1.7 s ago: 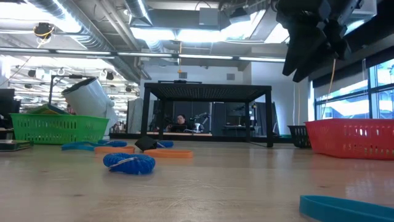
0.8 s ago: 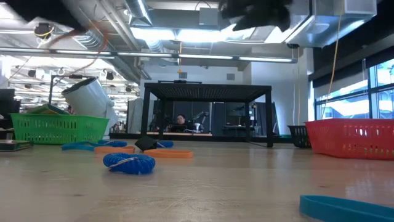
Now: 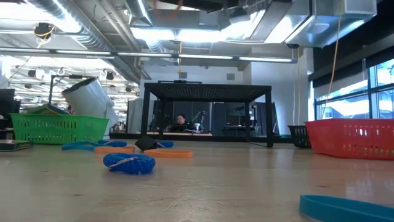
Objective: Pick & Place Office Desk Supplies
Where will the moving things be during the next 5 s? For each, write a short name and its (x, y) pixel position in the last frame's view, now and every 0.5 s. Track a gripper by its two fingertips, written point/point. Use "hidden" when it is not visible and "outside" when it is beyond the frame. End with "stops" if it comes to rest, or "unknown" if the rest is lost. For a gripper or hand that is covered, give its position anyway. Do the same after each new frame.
orange rubber band: (167, 6) (171, 5) (175, 4) (201, 20) (262, 53) (308, 86) hidden hidden hidden hidden hidden
robot's left gripper: outside outside outside outside (158, 6)/outside (156, 7)/outside (157, 7)/outside (157, 8)/outside (131, 36)/(130, 29) (90, 99)/(75, 99) (134, 100)/(114, 96)
robot's right gripper: outside outside outside (175, 19)/(176, 19) (256, 59)/(256, 59) (316, 101)/(317, 100) (319, 114)/(322, 113) (309, 118)/(322, 113) (314, 121)/(324, 117) (290, 88)/(298, 90) (240, 39)/(249, 46)

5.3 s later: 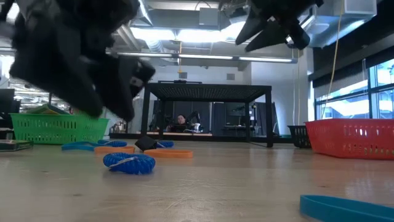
blue coil keychain: (129, 163) (122, 164) hidden hidden hidden hidden hidden hidden hidden (209, 4) (311, 60)
robot's left gripper: (130, 121)/(102, 118) (122, 183)/(92, 190) (117, 171)/(114, 171) (167, 7)/(165, 5) outside outside outside outside outside outside (147, 37)/(143, 17)
robot's right gripper: (237, 44)/(245, 51) (236, 46)/(244, 52) (236, 46)/(244, 52) (228, 37)/(236, 43) outside outside outside outside outside outside (295, 61)/(295, 64)

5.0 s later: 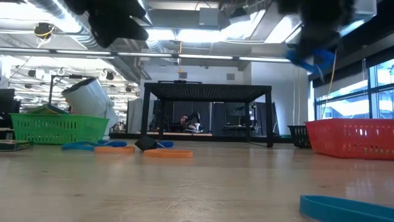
blue coil keychain: (311, 60) (338, 97) hidden hidden hidden hidden hidden hidden hidden hidden hidden
orange rubber band: hidden hidden hidden hidden hidden hidden hidden hidden hidden (113, 22) (133, 16)
robot's left gripper: (147, 37)/(143, 17) (143, 36)/(138, 15) (130, 31)/(121, 8) (67, 71)/(53, 54) outside outside outside outside outside (91, 25)/(91, 25) outside
robot's right gripper: (295, 61)/(295, 64) (327, 104)/(329, 103) (327, 113)/(330, 112) (324, 113)/(333, 111) (321, 113)/(330, 111) (317, 111)/(326, 110) (313, 111)/(322, 110) (308, 109)/(318, 109) (285, 84)/(294, 89) (203, 21)/(208, 36) outside

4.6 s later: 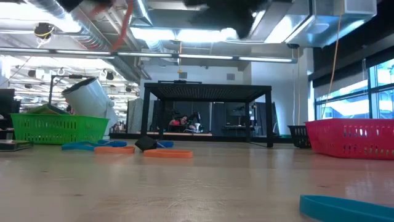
orange rubber band: (113, 22) (138, 15) (163, 7) (183, 3) (180, 12) (222, 6) (259, 39) (293, 83) hidden hidden hidden
robot's left gripper: (112, 3)/(112, 2) outside outside outside outside (154, 11)/(156, 0) (151, 14)/(153, 5) (148, 17)/(149, 5) (149, 18)/(149, 7) (145, 26)/(146, 18) (112, 106)/(113, 108)
robot's right gripper: (187, 5)/(191, 23) outside outside outside outside (207, 31)/(207, 31) (272, 51)/(272, 51) (305, 101)/(305, 101) (312, 127)/(314, 127) (303, 124)/(314, 124) (286, 93)/(296, 95)

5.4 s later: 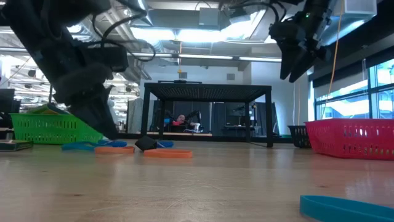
orange rubber band: (114, 150) (114, 150) (117, 150) (113, 147) (130, 78) (142, 22) (149, 3) (155, 2) (160, 2) (165, 4) (182, 21)
small black block: (146, 144) (146, 144) (147, 144) (148, 144) (153, 145) stops
robot's left gripper: (113, 136)/(117, 138) (118, 145)/(123, 147) (123, 156)/(125, 159) (127, 140)/(127, 140) (142, 73)/(142, 73) (160, 7)/(160, 7) outside outside outside outside outside
robot's right gripper: (282, 80)/(290, 83) (283, 72)/(290, 76) (272, 60)/(280, 66) (250, 33)/(259, 41) (213, 24)/(223, 34) outside/(183, 10) outside outside outside outside outside

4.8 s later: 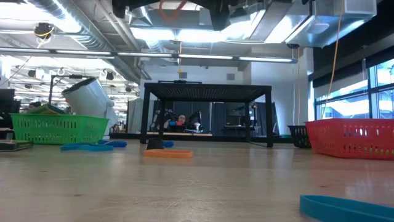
orange rubber band: (172, 8) (197, 41) (257, 60) (308, 82) hidden hidden hidden hidden hidden hidden hidden
teal rubber band: (87, 147) (87, 147) (87, 147) (87, 147) (87, 147) (87, 147) (87, 147) (87, 147) (87, 147) (93, 140) (108, 120)
robot's left gripper: outside outside (126, 4)/outside (123, 8)/outside (123, 11)/outside (115, 47)/(116, 35) (80, 101)/(83, 100) (63, 115)/(62, 114) (78, 143)/(71, 150) (79, 157)/(75, 161) (88, 157)/(88, 157)
robot's right gripper: outside (189, 26)/(189, 26) (254, 33)/(255, 33) (297, 81)/(298, 81) (308, 122)/(309, 122) (304, 123)/(313, 122) (297, 119)/(310, 119) (309, 111)/(319, 111) (309, 111)/(319, 111) (303, 110)/(314, 111) (298, 109)/(310, 110)

